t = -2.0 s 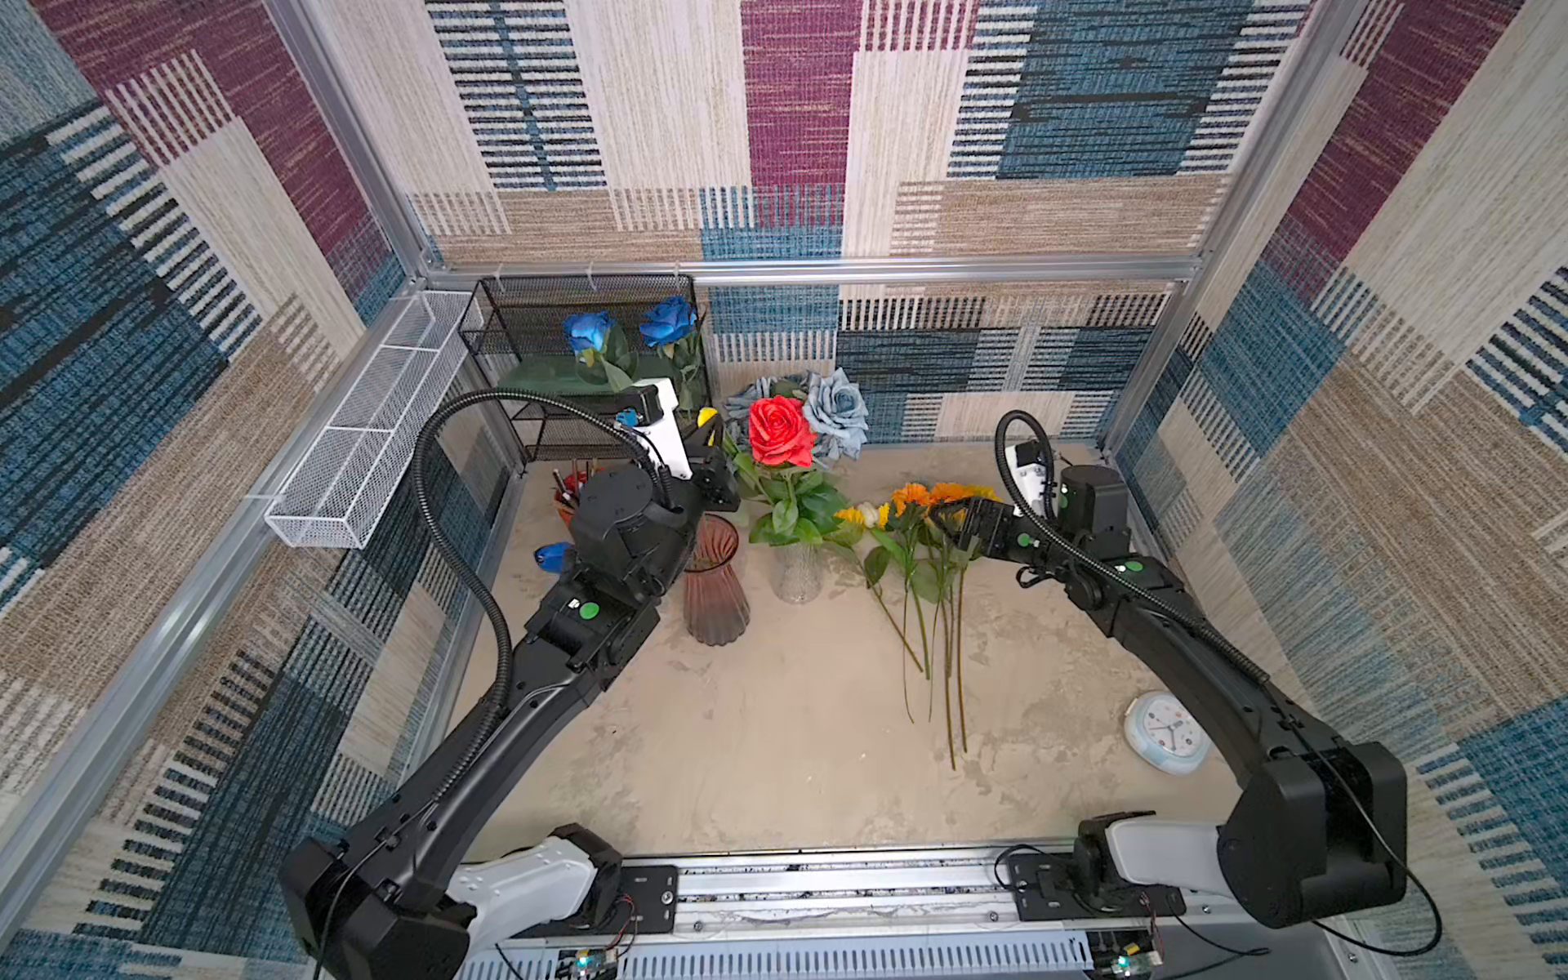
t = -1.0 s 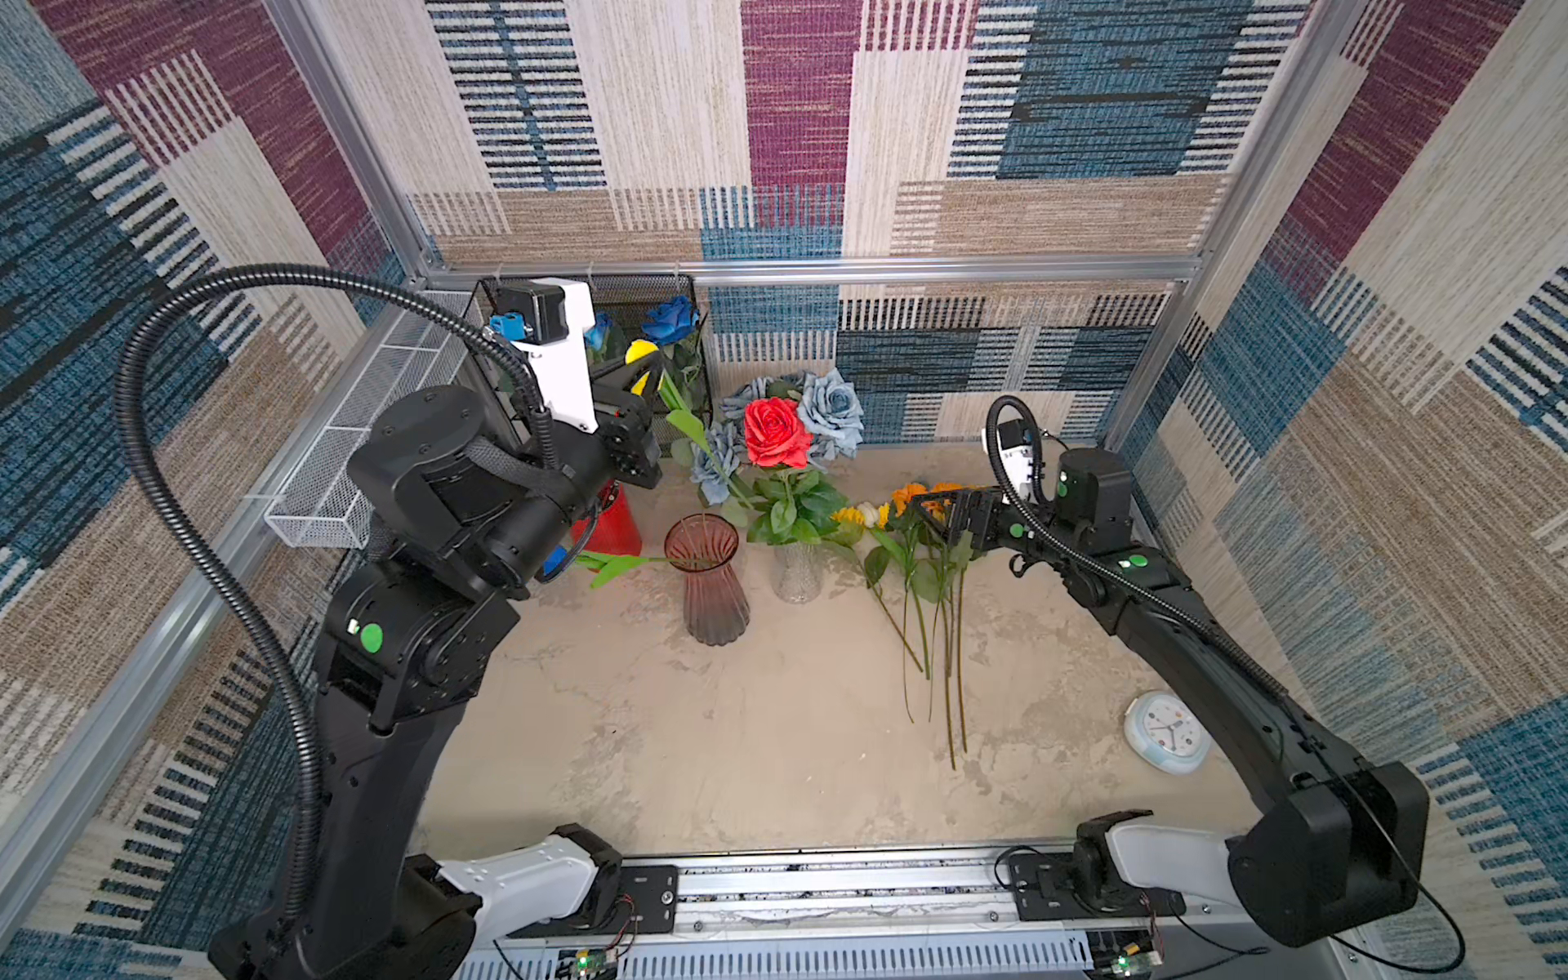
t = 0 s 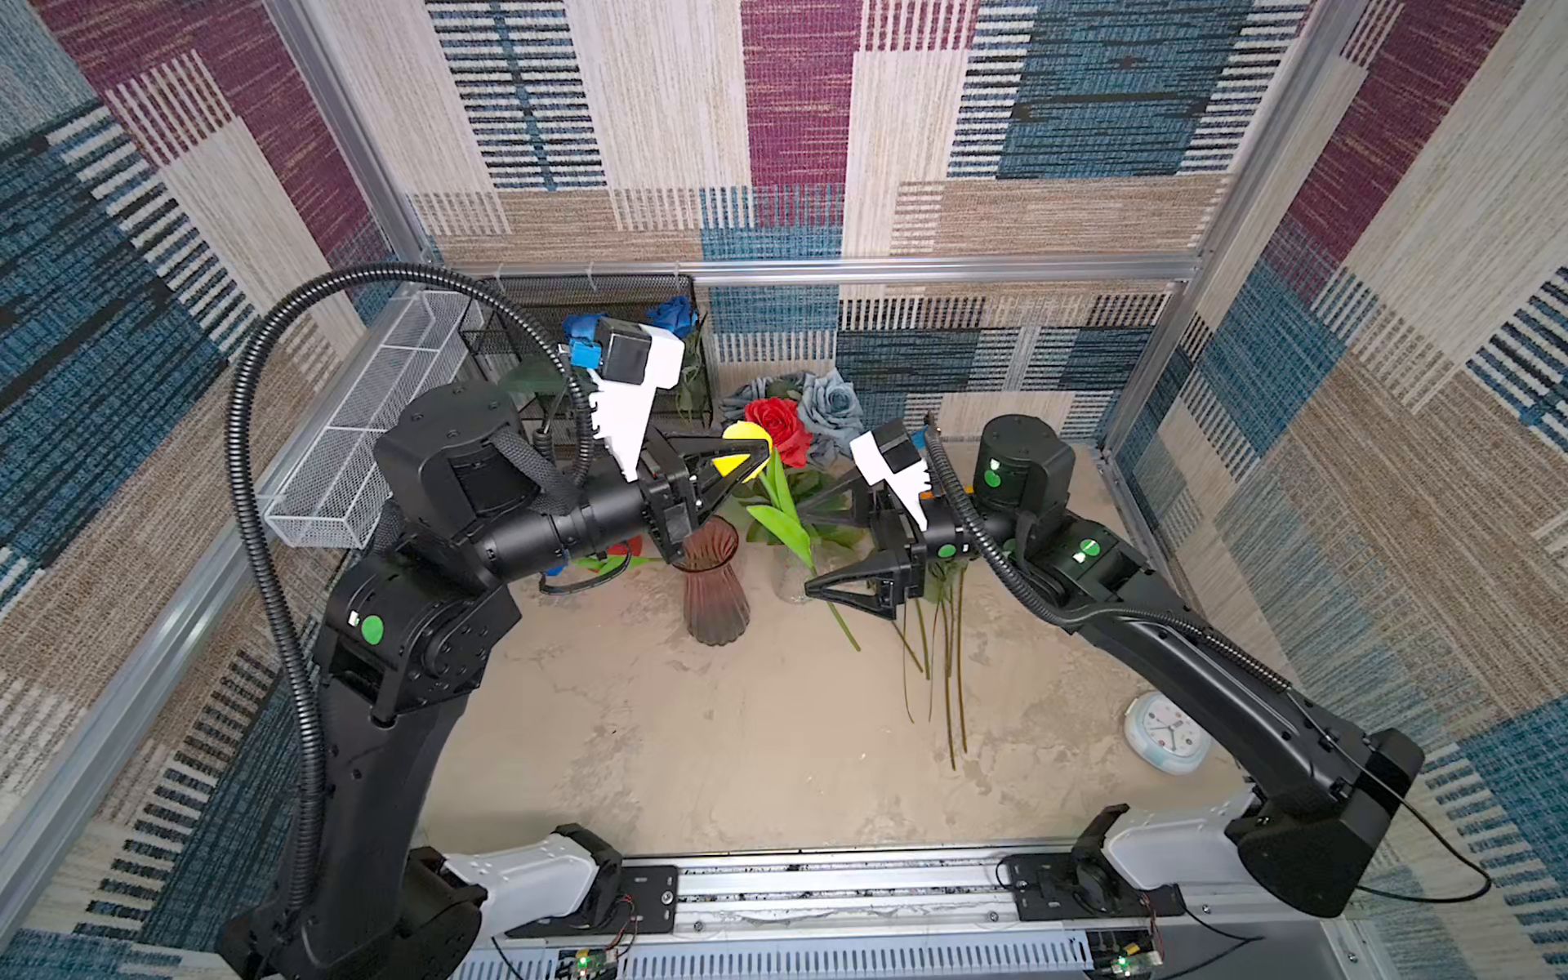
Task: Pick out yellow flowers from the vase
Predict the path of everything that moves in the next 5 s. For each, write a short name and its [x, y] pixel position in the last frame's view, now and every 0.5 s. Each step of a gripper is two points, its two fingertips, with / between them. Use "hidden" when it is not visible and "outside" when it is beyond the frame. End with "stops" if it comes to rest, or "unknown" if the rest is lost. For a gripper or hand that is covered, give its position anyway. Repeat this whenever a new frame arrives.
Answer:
yellow tulip: [777, 505] [786, 496] [789, 488] [853, 448] [951, 431] [970, 448] [936, 497] [929, 530] [919, 544] stops
robot's left gripper: [765, 446]/[768, 449] [783, 444]/[786, 447] [774, 422]/[811, 463] [748, 424]/[801, 477] [679, 447]/[748, 486] [680, 461]/[750, 495] [686, 457]/[756, 490] [696, 451]/[765, 484] [698, 451]/[767, 484] [708, 436]/[782, 451] [701, 416]/[779, 422]
robot's right gripper: [805, 587]/[793, 515] [785, 571]/[779, 549] [785, 561]/[784, 558] [836, 513]/[836, 510] [946, 464]/[948, 464] [944, 500]/[946, 501] [924, 542]/[926, 543] [917, 550]/[935, 558] [917, 534]/[952, 546] [919, 496]/[955, 502] [922, 501]/[959, 507]

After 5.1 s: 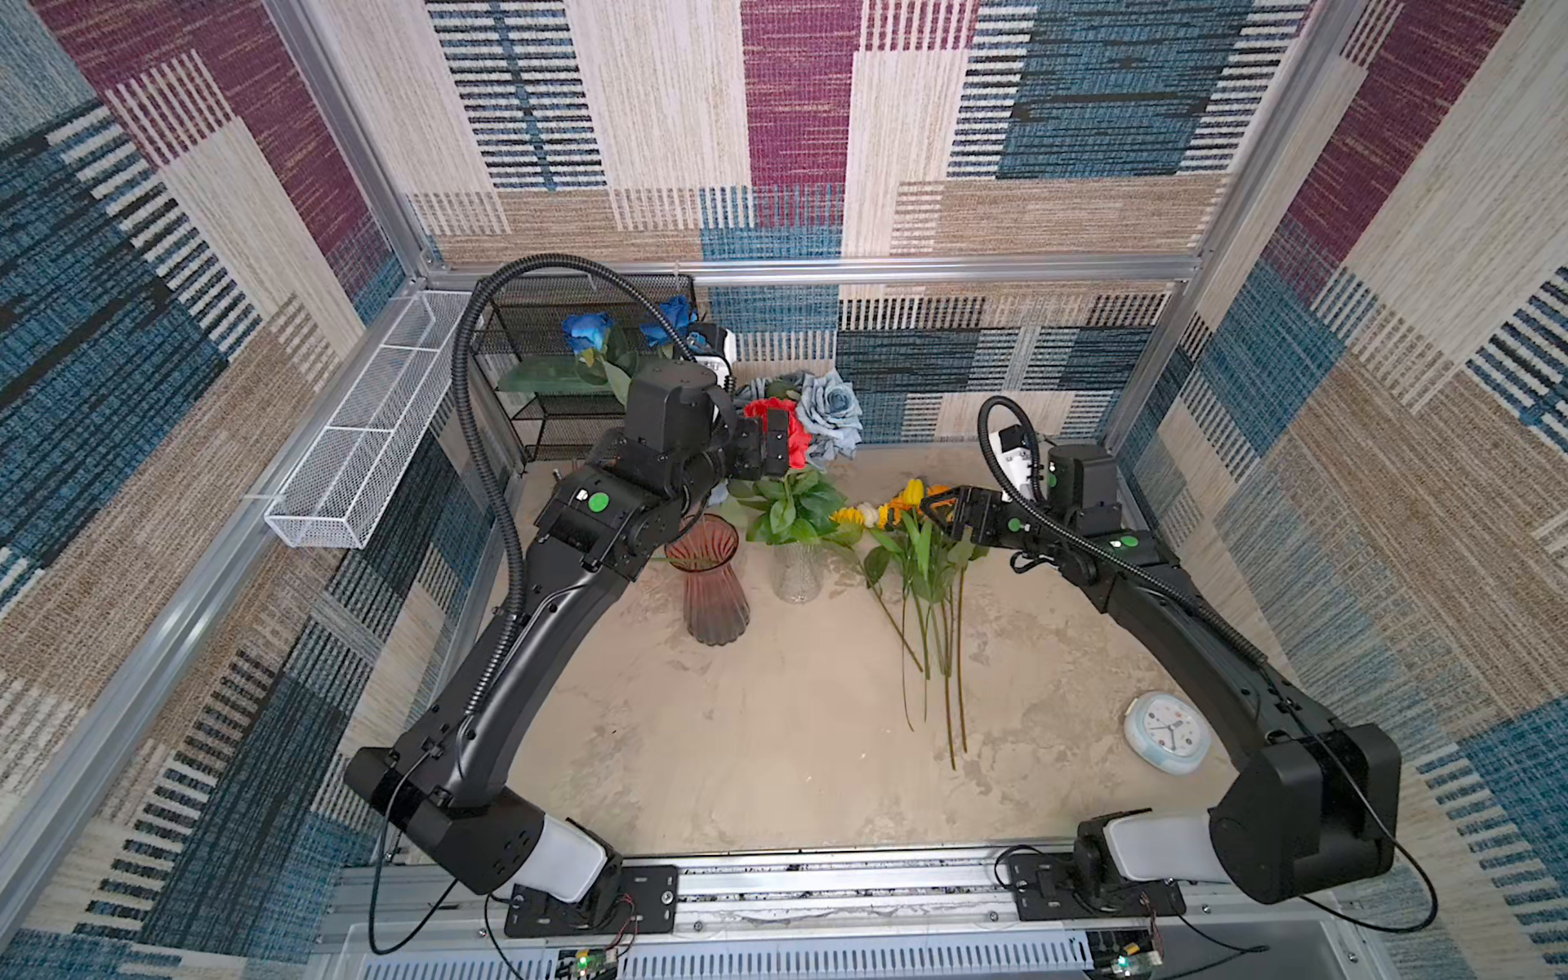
robot's left gripper: [710, 411]/[788, 418] [751, 403]/[824, 412] [732, 376]/[808, 386] [657, 458]/[736, 464] [633, 460]/[715, 462] [632, 459]/[714, 460] [651, 446]/[729, 446] [675, 431]/[751, 429] stops
robot's right gripper: [923, 504]/[959, 510] [930, 502]/[966, 509] [938, 500]/[976, 507] [931, 486]/[967, 492] [826, 419]/[861, 411] [789, 426]/[824, 417] [805, 474]/[838, 464] [893, 424]/[923, 433] [847, 390]/[856, 397] [808, 399]/[812, 405] [801, 409]/[803, 412]

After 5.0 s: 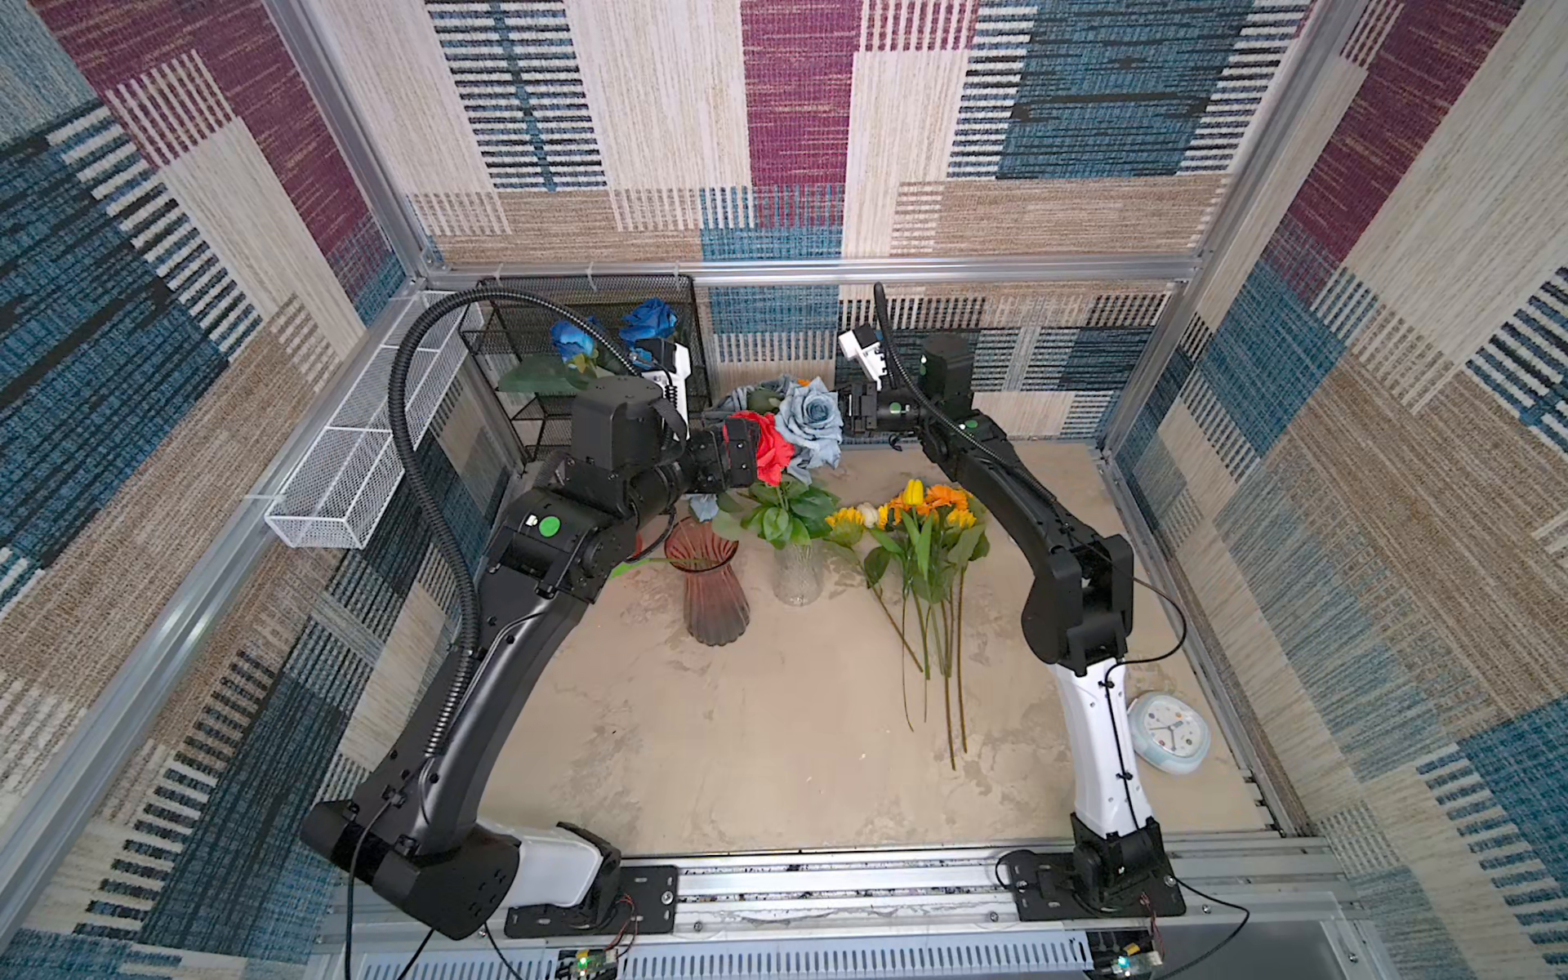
orange-yellow marigold: hidden hidden [824, 376] [841, 406] [860, 427] [844, 440] [846, 441] [840, 433] [836, 427] [836, 414] [872, 358]
robot's left gripper: [682, 431]/[756, 429] [681, 430]/[756, 428] [680, 430]/[755, 428] [717, 458]/[788, 459] [782, 443]/[858, 454] [796, 445]/[874, 458] [734, 464]/[802, 471] [714, 467]/[780, 473] stops
robot's right gripper: [801, 409]/[803, 412] [806, 399]/[806, 399] [822, 379]/[823, 380] [834, 422]/[835, 423] [849, 449]/[850, 450] [838, 462]/[839, 462] [839, 468]/[841, 469] [848, 454]/[876, 475] [825, 429]/[840, 438] [828, 427]/[829, 427] [869, 370]/[870, 370]

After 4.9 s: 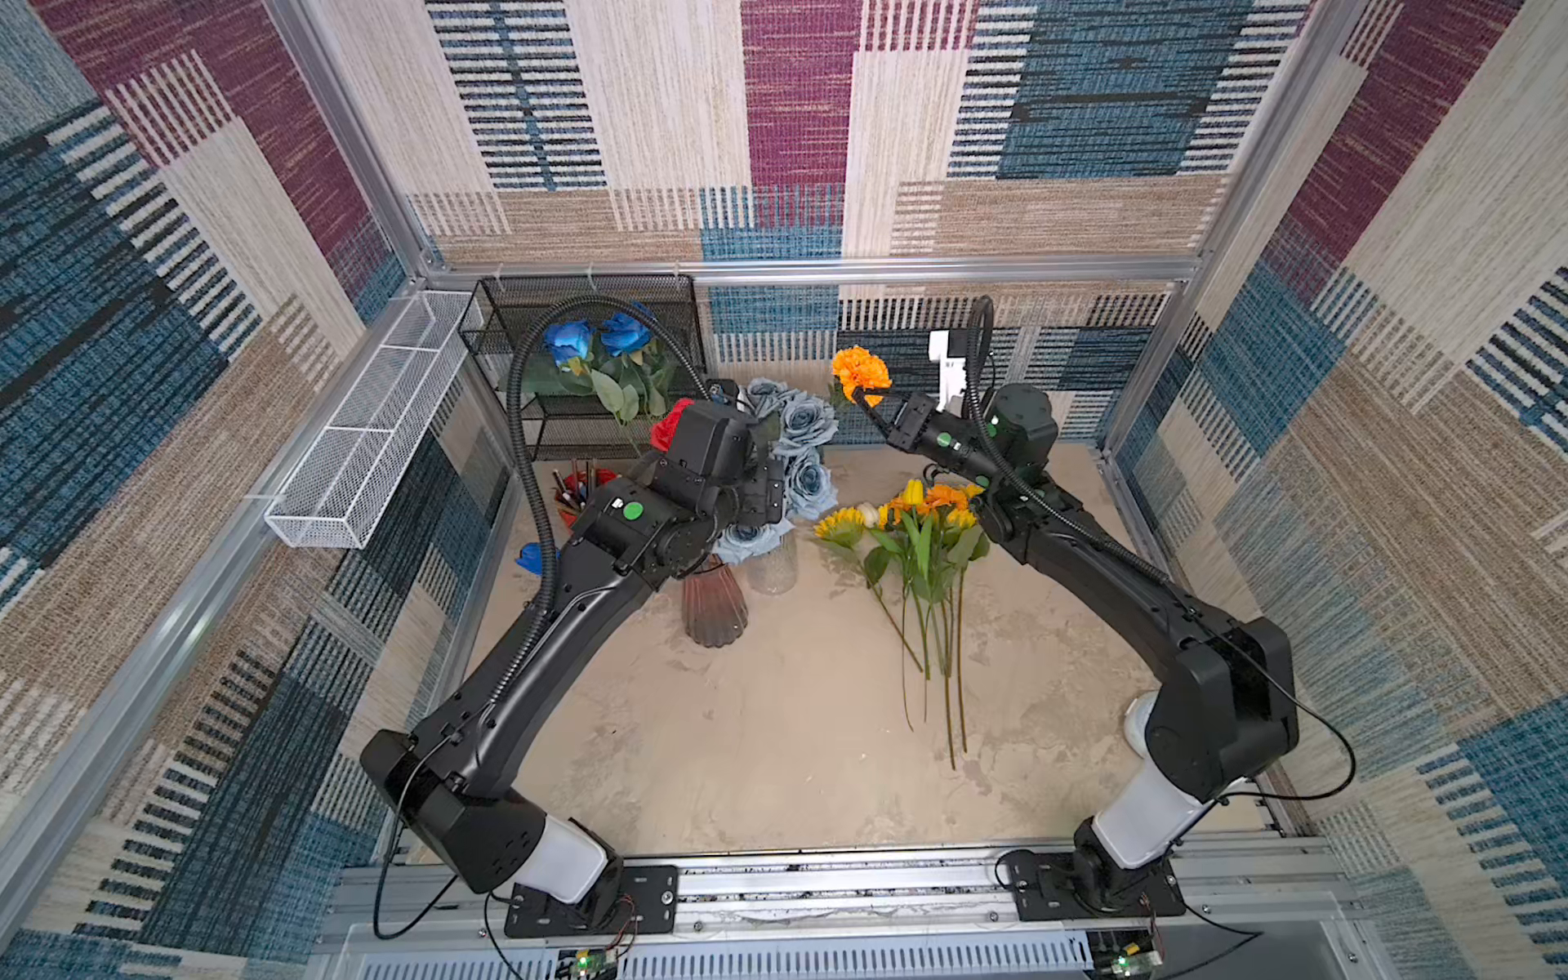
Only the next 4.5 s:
orange-yellow marigold: [850, 387] [933, 279] [942, 341] [924, 425] [905, 500] [881, 529] stops
robot's left gripper: [708, 472]/[772, 477] [696, 461]/[768, 465] [664, 429]/[749, 433] [577, 475]/[669, 477] [536, 568]/[625, 554] [507, 643]/[589, 607] [516, 680]/[592, 644] [533, 668]/[598, 642] [556, 623]/[618, 606] [584, 588]/[646, 582]
robot's right gripper: [855, 391]/[856, 391] [944, 289]/[944, 289] [965, 362]/[967, 362] [925, 482]/[926, 482] [908, 488]/[912, 492] [911, 465]/[944, 490] [1043, 509]/[1092, 539] [1083, 579]/[1143, 610] [1088, 580]/[1145, 613] [1019, 562]/[1080, 569]

